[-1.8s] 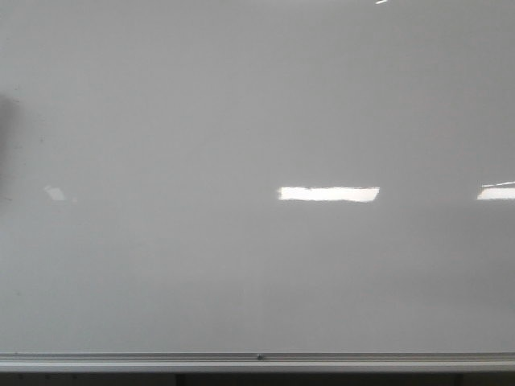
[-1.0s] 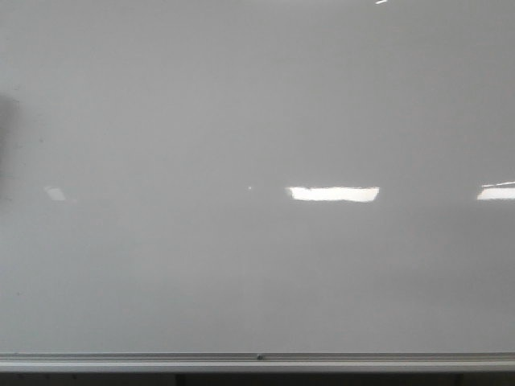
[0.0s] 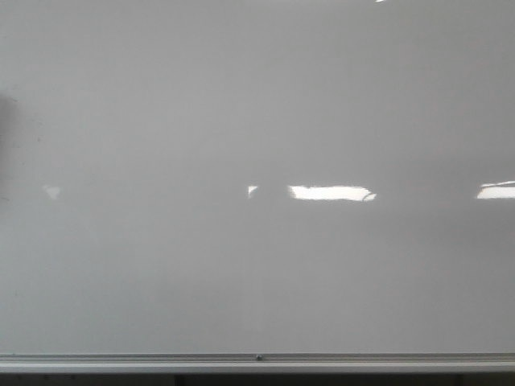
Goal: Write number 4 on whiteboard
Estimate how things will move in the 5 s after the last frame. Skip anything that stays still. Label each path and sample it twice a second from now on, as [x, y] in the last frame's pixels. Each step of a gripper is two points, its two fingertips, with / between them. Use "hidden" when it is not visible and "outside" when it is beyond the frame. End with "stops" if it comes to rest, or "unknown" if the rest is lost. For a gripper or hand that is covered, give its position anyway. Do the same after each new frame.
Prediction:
black whiteboard marker with taped magnet: hidden hidden hidden hidden hidden hidden hidden [111, 179] [208, 181] [256, 159] [260, 158]
robot's left gripper: outside outside outside outside outside outside outside [48, 200]/[54, 206] [167, 241]/[163, 250] [199, 204]/[195, 213] [203, 204]/[198, 212]
robot's right gripper: outside outside outside outside outside outside outside outside outside outside [371, 41]/[381, 63]

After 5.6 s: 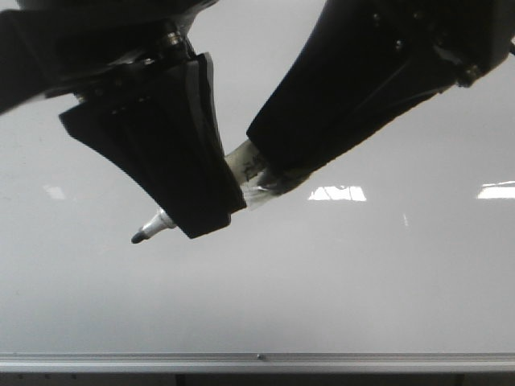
black whiteboard marker with taped magnet: [266, 156] [285, 166] [447, 121] [430, 55] [416, 1] [414, 14] [404, 56] [391, 94] [478, 76] [465, 29] [447, 41]
robot's left gripper: [211, 201]/[208, 209] [227, 181]/[220, 208] [233, 170]/[226, 208] [230, 187]/[230, 187] stops
robot's right gripper: [284, 141]/[294, 142] [305, 155]/[312, 153] [479, 100]/[488, 99] [506, 36]/outside outside [421, 6]/[438, 8] [413, 35]/[430, 37] [384, 99]/[399, 100] [512, 87]/outside outside/[484, 1] [442, 40]/[456, 45]

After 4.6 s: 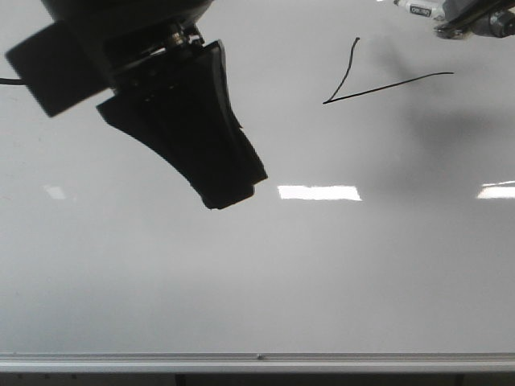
black whiteboard marker with taped magnet: [452, 16] [445, 49] [460, 93] [469, 173] [425, 141] [354, 134] [344, 81] [340, 73] [290, 59] hidden hidden
robot's left gripper: [231, 186]/[231, 186] [231, 186]/[231, 186] [231, 186]/[231, 186] [231, 186]/[231, 186] [284, 64]/[294, 86] [278, 64]/[284, 85] [268, 72]/[269, 92] [259, 90]/[257, 96] [239, 81]/[240, 87] [37, 9]/[47, 11] outside
robot's right gripper: [455, 11]/[469, 15] [443, 43]/[456, 47] [458, 88]/[472, 92] [476, 166]/[491, 169] [440, 135]/[445, 132] [359, 130]/[364, 124] [359, 66]/[365, 65] [355, 65]/[361, 64] outside outside outside

